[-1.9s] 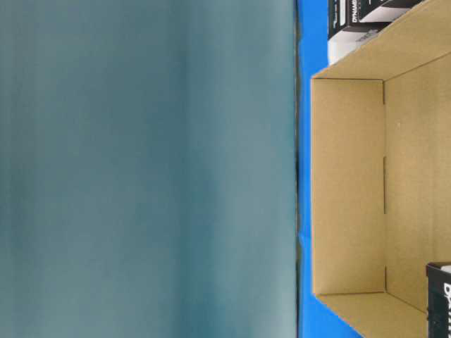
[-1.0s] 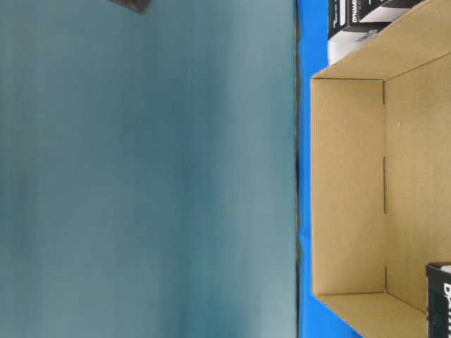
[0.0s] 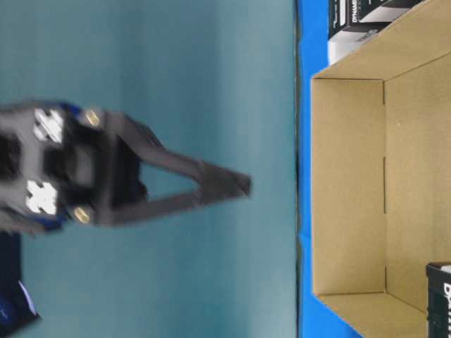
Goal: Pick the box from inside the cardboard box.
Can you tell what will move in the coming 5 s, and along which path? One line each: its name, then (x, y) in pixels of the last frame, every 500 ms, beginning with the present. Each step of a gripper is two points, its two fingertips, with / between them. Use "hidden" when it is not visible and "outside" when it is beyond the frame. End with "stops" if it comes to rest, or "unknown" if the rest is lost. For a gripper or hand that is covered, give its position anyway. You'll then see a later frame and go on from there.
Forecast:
small black and white Dynamixel box: (447, 306) (447, 306) (447, 306) (447, 306) (447, 306) (446, 305) (435, 300) (419, 294) (412, 291) stops
black robot gripper: (249, 186)/(247, 184) (279, 239)/(273, 234) (345, 273)/(328, 255) (410, 309)/(382, 280) (448, 335)/(422, 302) (450, 337)/(435, 304) (428, 328)/(412, 290) (397, 312)/(383, 276) (313, 300)/(302, 273) (192, 293)/(184, 277) (71, 286)/(67, 281)

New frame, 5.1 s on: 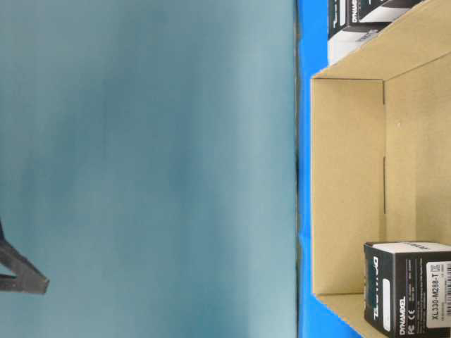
small black and white Dynamixel box: (412, 291) (412, 291) (412, 291) (412, 291) (412, 291) (412, 291) (391, 286) (281, 259) (185, 191) (100, 95) (16, 1)
black robot gripper: (48, 284)/(44, 282) (146, 298)/(154, 278) (303, 277)/(289, 259) (376, 285)/(349, 268) (404, 294)/(380, 277) (430, 291)/(408, 276) (427, 284)/(407, 271) (302, 257)/(286, 246) outside outside outside

